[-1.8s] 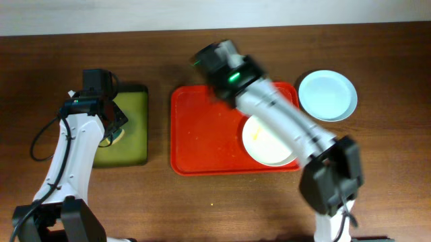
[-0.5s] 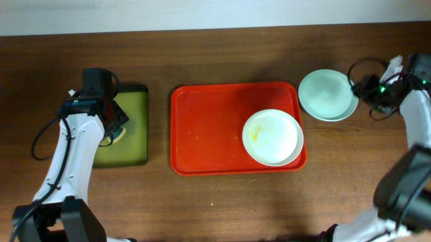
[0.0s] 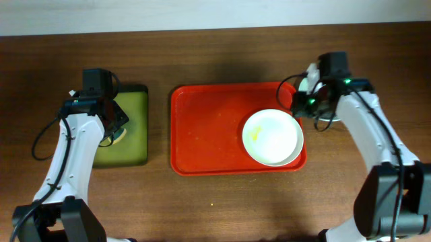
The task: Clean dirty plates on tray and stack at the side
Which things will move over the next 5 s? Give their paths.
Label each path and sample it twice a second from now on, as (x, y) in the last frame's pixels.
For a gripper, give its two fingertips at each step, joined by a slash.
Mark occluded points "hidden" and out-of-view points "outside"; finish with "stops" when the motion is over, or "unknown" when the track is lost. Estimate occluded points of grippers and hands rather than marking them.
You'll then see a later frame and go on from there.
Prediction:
white plate: (273, 137) (273, 137) (267, 137) (256, 136) (253, 136) (252, 136) (245, 137) (229, 139) (212, 141) stops
green and yellow sponge: (113, 130) (113, 130) (113, 130) (113, 130) (113, 130) (114, 130) (127, 129) (158, 126) (188, 122) (200, 128) (208, 135)
robot's left gripper: (108, 127)/(108, 127) (109, 127)/(109, 127) (109, 127)/(109, 127) (109, 127)/(109, 127) (109, 127)/(109, 127) (109, 127)/(109, 127) (110, 127)/(110, 127) (136, 121)/(136, 121) (189, 119)/(189, 119) (200, 132)/(200, 132) (211, 137)/(211, 137)
robot's right gripper: (291, 110)/(309, 111) (294, 134)/(306, 134) (295, 139)/(299, 140) (290, 134)/(297, 134) (286, 139)/(290, 139) (278, 133)/(284, 134) (280, 137)/(286, 137) (263, 129)/(263, 129) (234, 133)/(235, 133) stops

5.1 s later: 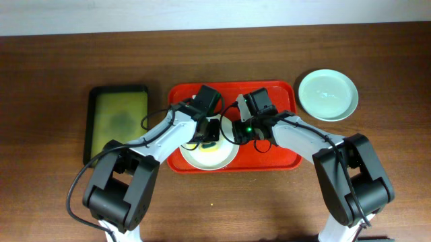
white plate: (209, 141) (207, 141) (207, 142) (207, 142) (212, 134) (230, 105) (240, 91) (239, 99) (295, 80) (311, 86) (326, 93)
green and yellow sponge: (209, 137) (190, 134) (191, 136) (193, 143) hidden (127, 129) (127, 130) (127, 130) (127, 130) stops
robot's left gripper: (208, 137)/(208, 137) (182, 135)/(182, 135) (199, 141)/(199, 141) (182, 142)/(182, 142) (159, 119)/(159, 119) (121, 127)/(121, 127) (122, 128)/(122, 128) (122, 128)/(122, 128) (122, 128)/(122, 128) (122, 127)/(122, 127) (123, 124)/(123, 124)
robot's right gripper: (235, 133)/(235, 132) (232, 134)/(232, 134) (233, 134)/(233, 134) (233, 134)/(233, 133) (235, 134)/(235, 134) (256, 85)/(256, 85) (242, 56)/(242, 56) (243, 90)/(243, 90) (337, 76)/(337, 76) (359, 98)/(365, 102) (319, 90)/(341, 99)

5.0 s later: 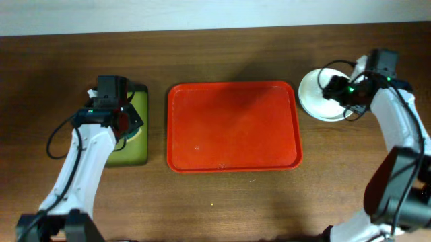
green and yellow sponge: (129, 127) (124, 131) (122, 132) stops
robot's left gripper: (124, 124)/(124, 124) (121, 131)/(124, 130) (97, 123)/(120, 105) (102, 171)/(137, 153) (104, 199)/(138, 186) (108, 214)/(142, 200) (111, 232)/(145, 216) (111, 232)/(145, 216) (111, 232)/(145, 216) (111, 232)/(145, 216) (109, 204)/(145, 195)
robot's right gripper: (321, 91)/(342, 100) (289, 97)/(325, 98) (292, 140)/(332, 135) (302, 174)/(339, 169) (301, 172)/(337, 168) (301, 173)/(337, 169) (322, 158)/(359, 163) (306, 143)/(338, 143) (303, 146)/(337, 145) stops

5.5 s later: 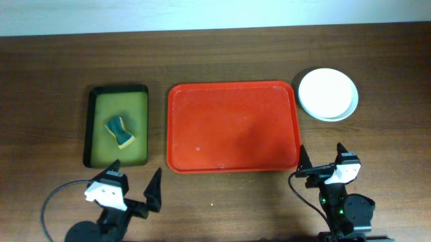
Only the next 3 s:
robot's left gripper: (119, 161)/(158, 169) (120, 151)/(157, 154) (104, 156)/(141, 151) stops

